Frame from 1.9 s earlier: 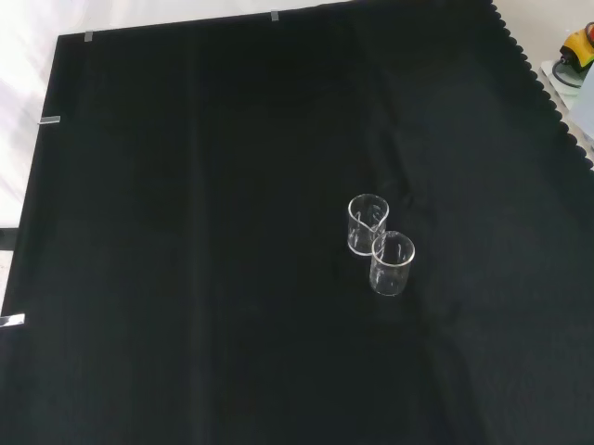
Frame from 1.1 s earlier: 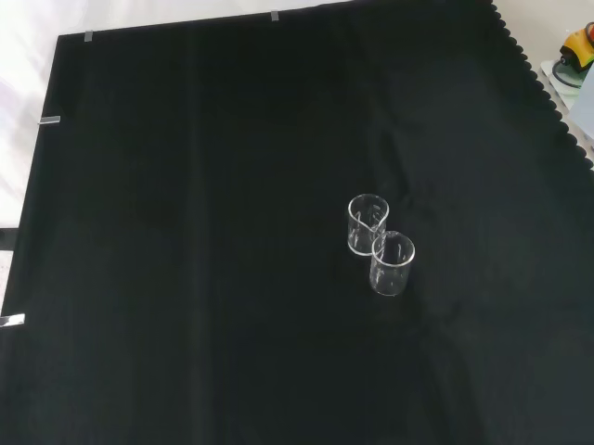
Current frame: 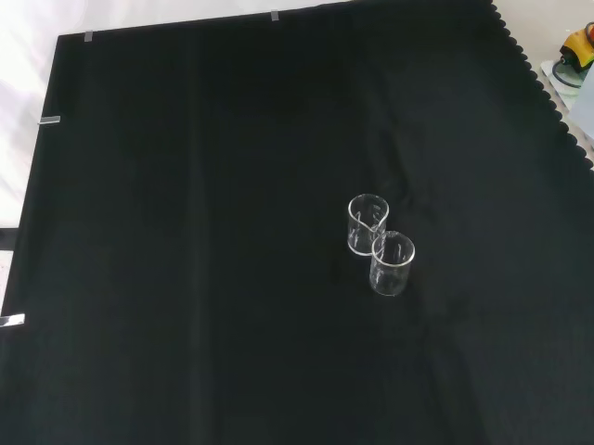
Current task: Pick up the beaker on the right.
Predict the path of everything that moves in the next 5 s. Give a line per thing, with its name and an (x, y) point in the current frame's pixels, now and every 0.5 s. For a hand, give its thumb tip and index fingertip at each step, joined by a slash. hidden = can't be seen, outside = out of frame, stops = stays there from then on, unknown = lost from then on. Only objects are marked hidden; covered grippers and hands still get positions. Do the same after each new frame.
white and black robot hand: outside outside (406, 9)/(346, 0) (387, 45)/(328, 31) (382, 72)/(320, 56) (382, 76)/(314, 54) (385, 118)/(315, 106) (391, 140)/(320, 136) (395, 156)/(325, 159) (392, 166)/(323, 175) (395, 176)/(325, 189)

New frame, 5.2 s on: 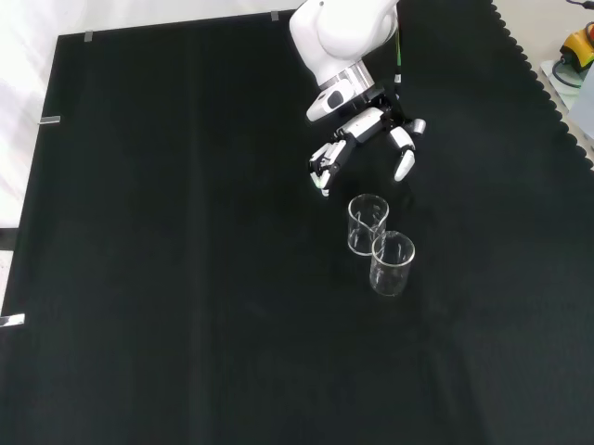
white and black robot hand: (397, 180)/(327, 195) (397, 187)/(328, 202) (398, 193)/(329, 208) (397, 199)/(330, 214) (397, 204)/(331, 220) (399, 208)/(332, 223) (400, 212)/(333, 227) (398, 215)/(332, 229) (396, 217)/(330, 232) (397, 220)/(332, 236) (397, 223)/(333, 240)

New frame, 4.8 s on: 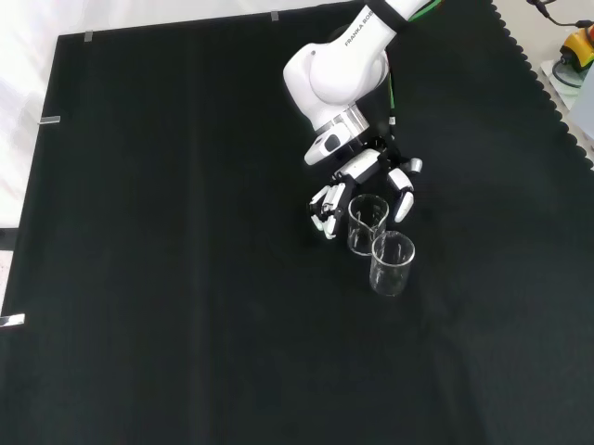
clear glass beaker: (368, 224) (368, 224) (368, 224) (368, 224) (367, 224) (365, 224) (366, 221) (368, 217) (370, 208) (374, 195) (379, 184)
white and black robot hand: (397, 222)/(332, 238) (396, 224)/(333, 242) (395, 227)/(334, 244) (394, 229)/(335, 245) (393, 231)/(337, 246) (389, 231)/(340, 245) (391, 229)/(343, 241) (396, 227)/(346, 234) (398, 218)/(347, 224) (402, 206)/(351, 211) (406, 196)/(355, 200)

